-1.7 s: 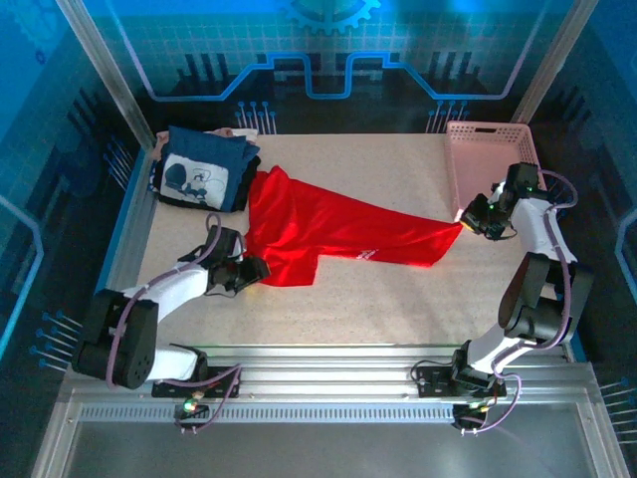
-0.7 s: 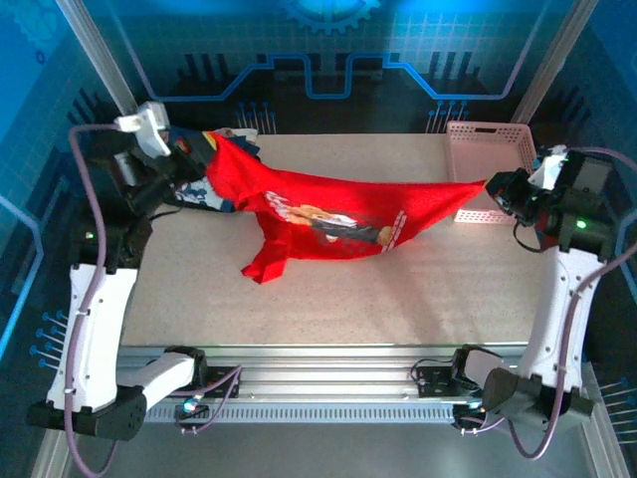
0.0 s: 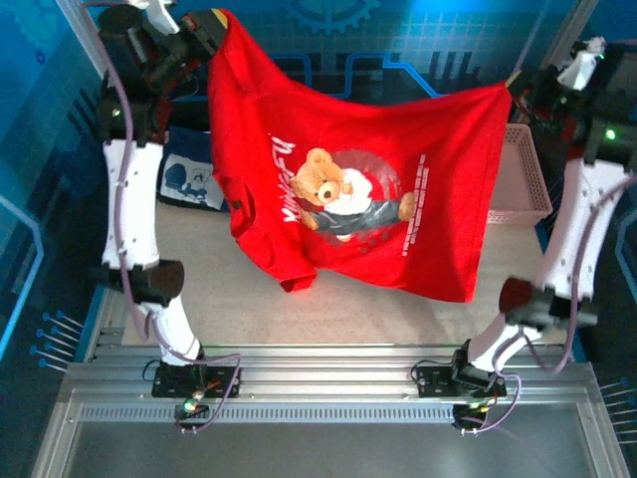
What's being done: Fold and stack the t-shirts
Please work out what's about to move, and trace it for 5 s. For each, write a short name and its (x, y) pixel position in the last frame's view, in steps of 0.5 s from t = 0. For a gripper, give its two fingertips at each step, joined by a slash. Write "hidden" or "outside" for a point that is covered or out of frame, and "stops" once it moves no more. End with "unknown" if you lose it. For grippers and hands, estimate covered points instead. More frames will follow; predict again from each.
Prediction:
red t-shirt with teddy bear print: (352, 179) (335, 106) (326, 89) (331, 158) (336, 226) (338, 254) (338, 251) (333, 237) (328, 225) stops
robot's left gripper: (219, 16)/(219, 16) (199, 12)/(199, 12) outside (219, 259)/(219, 259) (190, 296)/(210, 266) (210, 244)/(235, 220) (263, 229)/(267, 226) (258, 209)/(262, 207) (245, 176)/(267, 160) (211, 277)/(232, 256) (208, 306)/(222, 291)
robot's right gripper: (509, 83)/(510, 84) (492, 54)/(492, 55) (491, 54)/(492, 55) (457, 252)/(457, 253) (466, 265)/(478, 288) (441, 241)/(457, 260) (426, 251)/(430, 255) (419, 232)/(422, 235) (418, 185)/(431, 196) (445, 252)/(459, 270) (443, 262)/(454, 279)

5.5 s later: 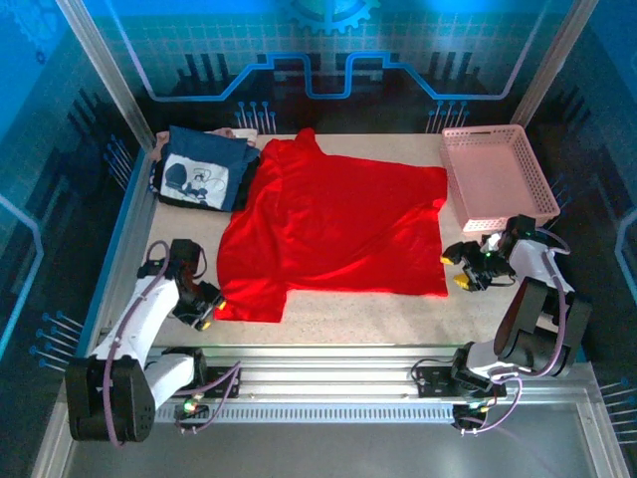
red t-shirt with teddy bear print: (328, 225) (328, 225) (328, 225) (328, 225) (331, 223) (335, 224) (335, 237) (340, 232) (343, 228) stops
robot's left gripper: (209, 321)/(220, 308) (215, 320)/(223, 309) (223, 308)/(224, 308) (223, 302)/(224, 302) (222, 296)/(222, 296) (205, 282)/(206, 282) (191, 275)/(192, 275) (224, 212)/(224, 211) (243, 188)/(243, 188) (237, 186)/(262, 175) (228, 264)/(251, 246)
robot's right gripper: (442, 260)/(453, 277) (442, 259)/(452, 276) (441, 264)/(452, 280) (436, 281)/(447, 295) (439, 287)/(439, 288) (446, 288)/(447, 289) (453, 282)/(454, 282) (459, 261)/(459, 262) (457, 248)/(458, 248) (446, 229)/(465, 239) (442, 273)/(463, 290)

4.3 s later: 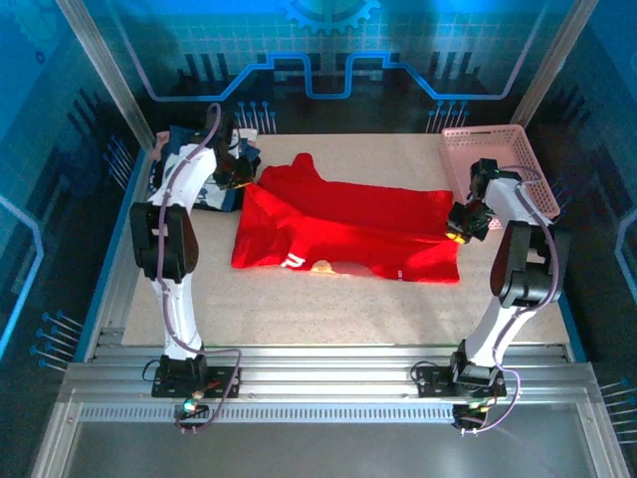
red t-shirt with teddy bear print: (345, 226) (346, 226) (346, 226) (346, 226) (342, 247) (338, 259) stops
robot's left gripper: (245, 183)/(248, 182) (223, 220)/(250, 201) (236, 269)/(254, 253) (242, 258)/(242, 258) (227, 283)/(228, 282) (210, 311)/(229, 293) (251, 276)/(267, 259) (264, 281)/(272, 271) (275, 264)/(275, 263) (294, 234)/(301, 227) (268, 228)/(289, 208)
robot's right gripper: (451, 237)/(455, 239) (450, 232)/(475, 247) (441, 279)/(457, 296) (453, 278)/(453, 278) (464, 289)/(464, 290) (457, 289)/(468, 303) (409, 255)/(434, 272) (395, 256)/(421, 266) (395, 255)/(422, 266) (393, 262)/(420, 273) (392, 265)/(420, 277)

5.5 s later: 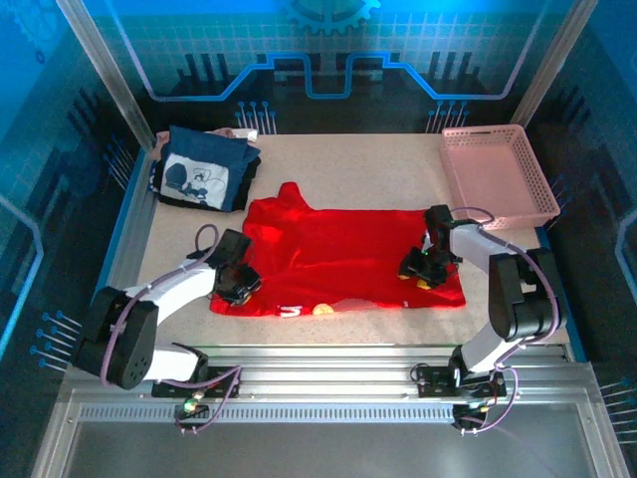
red t-shirt with teddy bear print: (337, 260) (340, 279) stops
robot's left gripper: (249, 295)/(255, 289) (238, 320)/(249, 307) (244, 194)/(266, 179) (255, 213)/(269, 209) (260, 218)/(262, 218) (243, 211)/(243, 211) (242, 222)/(245, 220) (230, 236)/(254, 225) (239, 219)/(256, 210) (258, 220)/(264, 215) (260, 214)/(260, 214)
robot's right gripper: (403, 277)/(417, 284) (412, 298)/(429, 306) (405, 210)/(433, 219) (393, 213)/(420, 220) (390, 210)/(418, 217) (391, 213)/(419, 220) (395, 230)/(423, 240) (397, 236)/(424, 246) stops

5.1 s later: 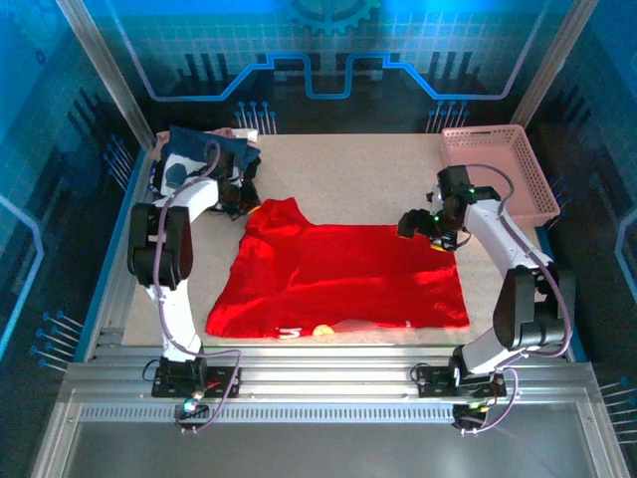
red t-shirt with teddy bear print: (337, 275) (336, 274) (336, 274) (336, 273) (336, 273) (336, 272) (337, 278) (337, 288) (337, 293) stops
robot's left gripper: (257, 207)/(257, 207) (251, 189)/(251, 189) (250, 190)/(251, 190) (250, 192)/(251, 192) (250, 191)/(250, 191) (241, 191)/(241, 191) (231, 209)/(232, 209) (224, 242)/(225, 242) (223, 282)/(223, 282) (218, 307)/(232, 289) (233, 246)/(256, 234)
robot's right gripper: (403, 235)/(430, 245) (419, 230)/(447, 241) (427, 218)/(450, 227) (434, 224)/(450, 229) (442, 221)/(442, 221) (448, 217)/(449, 217) (450, 225)/(450, 225) (452, 248)/(453, 249) (453, 278)/(453, 278) (444, 280)/(464, 291) (395, 243)/(424, 249)

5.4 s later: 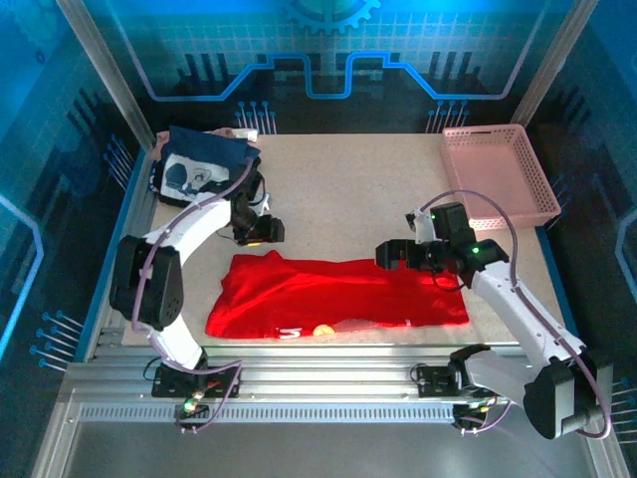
red t-shirt with teddy bear print: (336, 294) (336, 294) (336, 294) (336, 294) (336, 294) (336, 294) (336, 293) (335, 292) (335, 291) (344, 277) (356, 258)
robot's left gripper: (260, 243)/(279, 241) (266, 248)/(282, 248) (275, 255)/(276, 255) (279, 299)/(279, 299) (265, 292)/(289, 287) (240, 301)/(256, 293) (230, 310)/(246, 298) (219, 262)/(244, 245) (241, 283)/(249, 278) (281, 245)/(284, 243) (320, 184)/(325, 181)
robot's right gripper: (378, 256)/(406, 257) (378, 256)/(406, 257) (377, 252)/(405, 253) (376, 246)/(404, 247) (372, 253)/(400, 255) (371, 279)/(399, 280) (415, 283)/(437, 290) (421, 257)/(453, 269) (400, 292)/(410, 293) (385, 309)/(395, 309) (333, 299)/(342, 301)

